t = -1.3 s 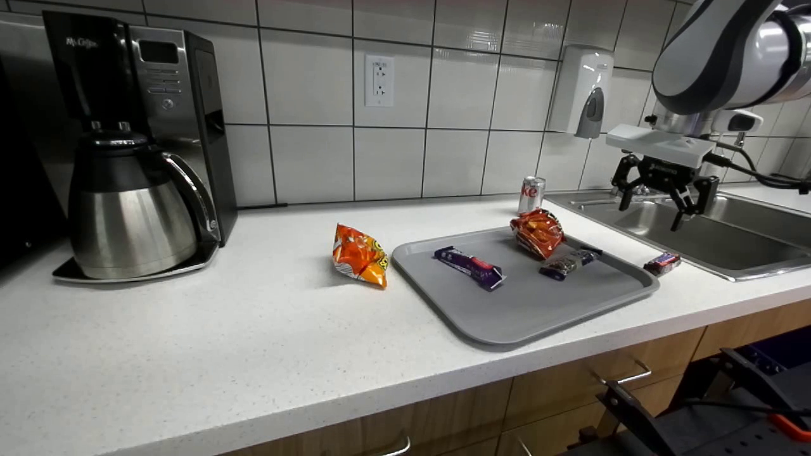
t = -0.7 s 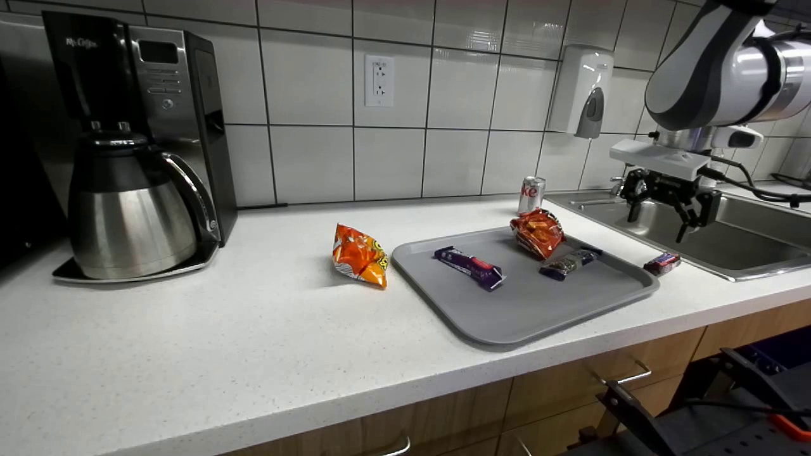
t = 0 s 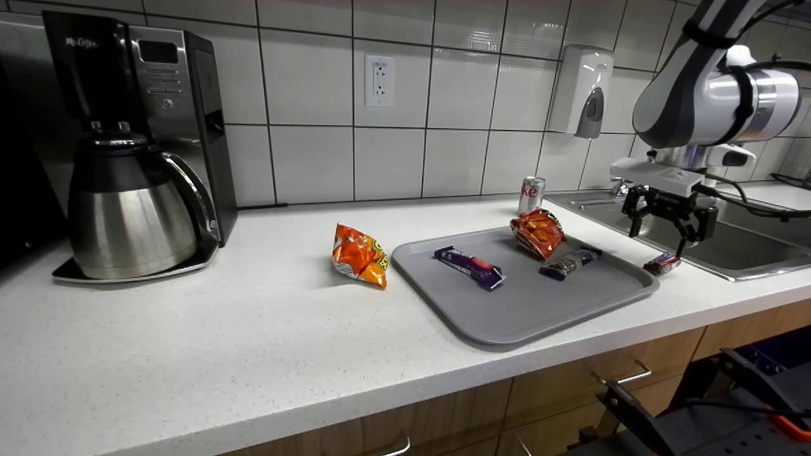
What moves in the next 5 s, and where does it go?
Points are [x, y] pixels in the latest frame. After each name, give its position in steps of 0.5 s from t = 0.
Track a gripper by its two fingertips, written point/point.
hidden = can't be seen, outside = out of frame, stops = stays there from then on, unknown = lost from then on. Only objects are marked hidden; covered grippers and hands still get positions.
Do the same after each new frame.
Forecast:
brown Snickers candy bar: [661, 263] [661, 263] [661, 263] [659, 263] [660, 257] [661, 247] [647, 241] [614, 251] [609, 261] [611, 270] [611, 275]
gripper: [680, 255]/[635, 237] [681, 263]/[634, 246] [686, 267]/[638, 251] [674, 268]/[646, 259] [665, 263]/[656, 259] [670, 251]/[661, 248] [655, 245]/[645, 242] [620, 253]/[610, 250] [606, 265]/[595, 262] [616, 273]/[606, 270] [624, 284]/[609, 279]

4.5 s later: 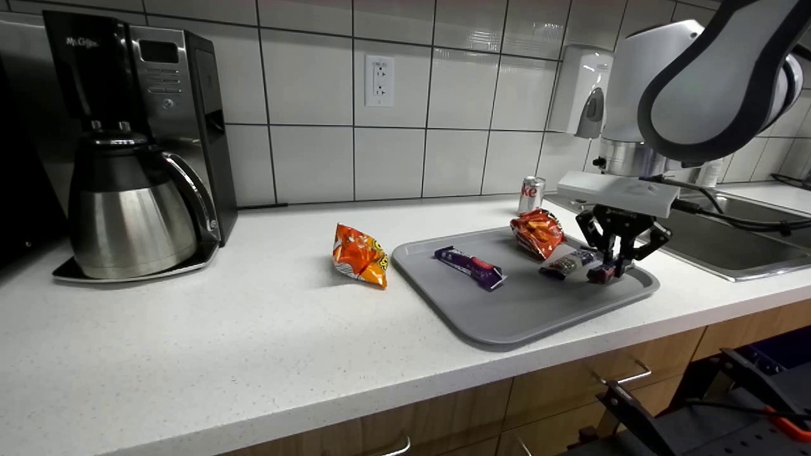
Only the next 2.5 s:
gripper: [617, 274]/[607, 271] [625, 284]/[608, 279] [642, 277]/[594, 262] [648, 247]/[591, 233] [640, 224]/[583, 216] [633, 213]/[578, 207]

